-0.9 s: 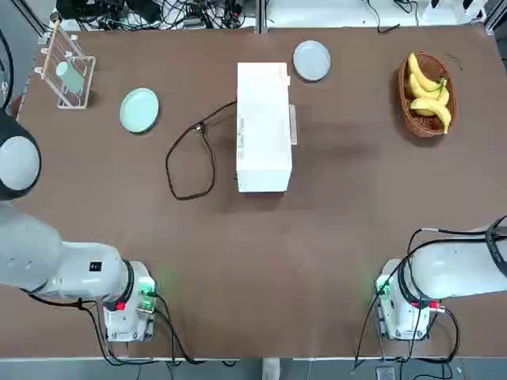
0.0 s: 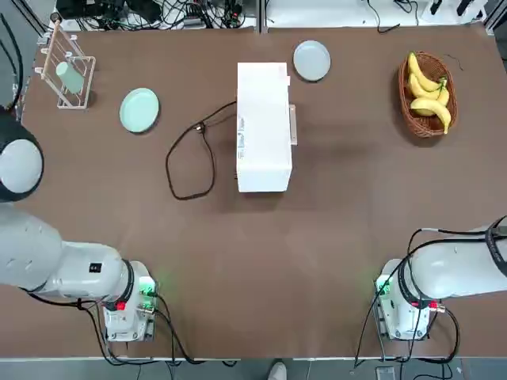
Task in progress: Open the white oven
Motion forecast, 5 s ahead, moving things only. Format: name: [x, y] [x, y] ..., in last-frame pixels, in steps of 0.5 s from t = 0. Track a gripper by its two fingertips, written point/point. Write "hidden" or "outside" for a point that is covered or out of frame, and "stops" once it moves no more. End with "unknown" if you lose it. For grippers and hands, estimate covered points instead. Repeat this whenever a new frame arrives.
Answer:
white oven's glass door: [290, 138] [290, 138] [290, 138] [290, 138] [290, 138] [290, 138] [292, 138] [299, 139] [305, 145] stops
left gripper: outside outside [220, 80]/[223, 78] [238, 102]/[242, 101] [239, 110]/[242, 109] [241, 112]/[244, 111] [241, 112]/[244, 111] [241, 112]/[244, 111] [241, 112]/[244, 111] [217, 85]/[220, 84] [193, 59]/[196, 57]
right gripper: [433, 14]/[459, 15] [385, 48]/[402, 50] [337, 82]/[345, 86] [298, 110]/[301, 114] [292, 119]/[295, 122] [291, 120]/[294, 123] [294, 120]/[297, 123] [310, 124]/[313, 127] [321, 131]/[324, 135] [359, 98]/[370, 98] [398, 64]/[416, 61]

